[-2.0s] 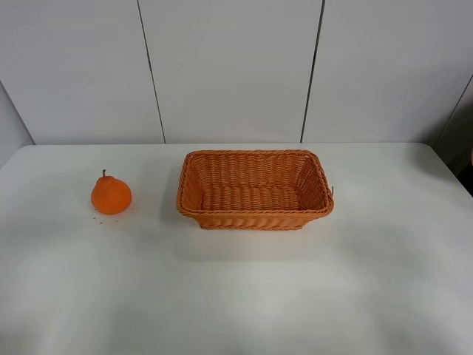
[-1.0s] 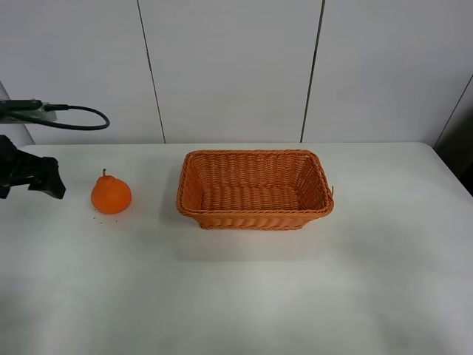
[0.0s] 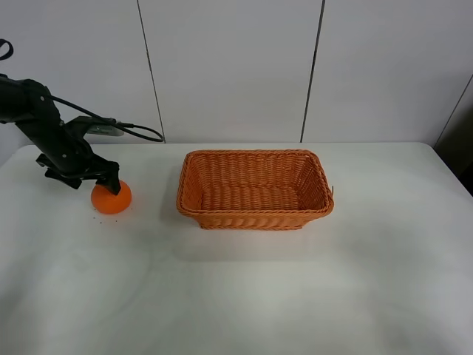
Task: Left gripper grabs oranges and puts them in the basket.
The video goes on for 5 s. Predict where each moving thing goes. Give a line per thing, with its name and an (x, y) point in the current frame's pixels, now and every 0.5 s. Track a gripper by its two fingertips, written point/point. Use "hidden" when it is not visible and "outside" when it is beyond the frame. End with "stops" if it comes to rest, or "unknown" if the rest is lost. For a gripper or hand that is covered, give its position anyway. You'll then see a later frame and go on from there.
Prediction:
orange with stem: (111, 195) (112, 195) (109, 196) (88, 169) (87, 149) (143, 145) (199, 152) (228, 167) (249, 184) (246, 187) (242, 188)
black robot gripper: (117, 195)/(76, 189) (120, 204)/(83, 198) (104, 201)/(95, 197) (83, 173)/(74, 169) (83, 154)/(73, 149) (137, 150)/(129, 145) (193, 156)/(187, 150) (223, 169)/(217, 163) (245, 184)/(239, 178) (248, 188)/(235, 180) (255, 191)/(228, 178)

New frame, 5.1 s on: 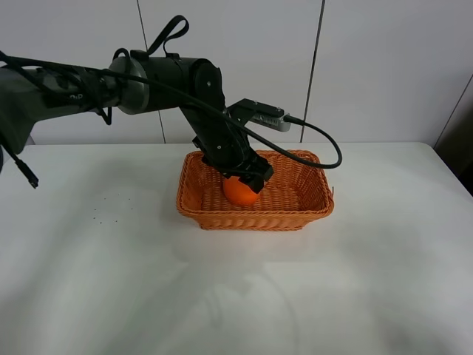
orange with stem: (241, 189) (229, 189) (217, 190) (206, 191) (194, 191) (182, 192) (170, 193) (158, 193) (147, 194) (135, 195) (123, 195)

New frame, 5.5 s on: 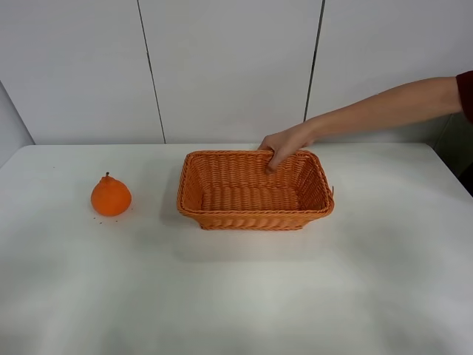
orange with stem: (111, 196) (116, 192) (122, 188) (127, 184) (133, 180) (138, 176) (144, 172) (149, 168) (155, 164) (160, 160) (166, 156)

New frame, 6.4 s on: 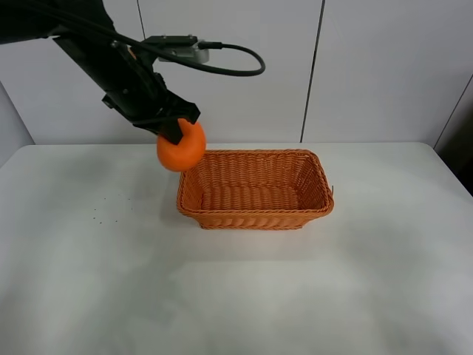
orange with stem: (181, 145) (187, 149) (193, 152) (199, 156) (204, 159) (210, 163) (216, 166) (222, 170) (228, 174) (234, 177) (239, 181)
black robot gripper: (176, 144)/(169, 138) (163, 140)/(155, 135) (151, 136)/(142, 131) (138, 132)/(129, 128) (125, 128)/(116, 124) (113, 124)/(103, 120) (100, 120)/(90, 117) (87, 116)/(76, 113) (75, 112)/(63, 110) (62, 108)/(50, 106) (49, 104)/(37, 102)

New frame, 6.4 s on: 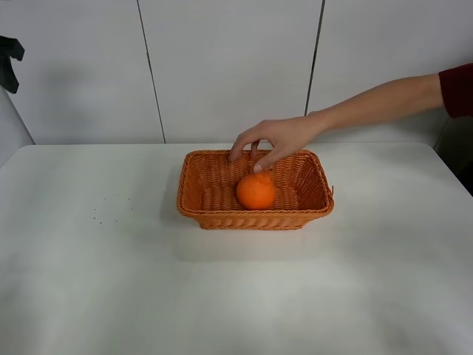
orange with stem: (256, 191) (242, 191) (228, 192) (215, 193) (201, 193) (187, 194) (173, 195) (160, 195) (146, 196) (132, 196) (119, 197)

